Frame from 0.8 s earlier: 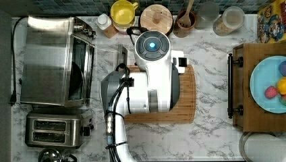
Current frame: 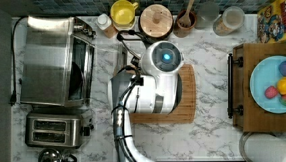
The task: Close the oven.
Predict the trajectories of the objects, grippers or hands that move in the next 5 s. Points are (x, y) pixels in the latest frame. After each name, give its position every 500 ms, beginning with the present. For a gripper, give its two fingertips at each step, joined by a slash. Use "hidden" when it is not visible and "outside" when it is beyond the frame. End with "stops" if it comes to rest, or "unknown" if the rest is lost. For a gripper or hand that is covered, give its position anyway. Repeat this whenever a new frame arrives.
glass toaster oven door: (107, 76) (107, 76) (107, 76) (107, 76) (107, 76) (107, 76) (107, 76) (107, 76) (107, 76) (103, 75) (93, 72)
gripper: (147, 69)/(144, 67) (146, 67)/(142, 66) (142, 69)/(139, 69) (141, 69)/(138, 68) (139, 74)/(137, 73) (126, 77)/(123, 76) (125, 79)/(122, 78) (125, 80)/(122, 79) (124, 80)/(122, 79) (116, 78)/(113, 77) (104, 74)/(101, 74)

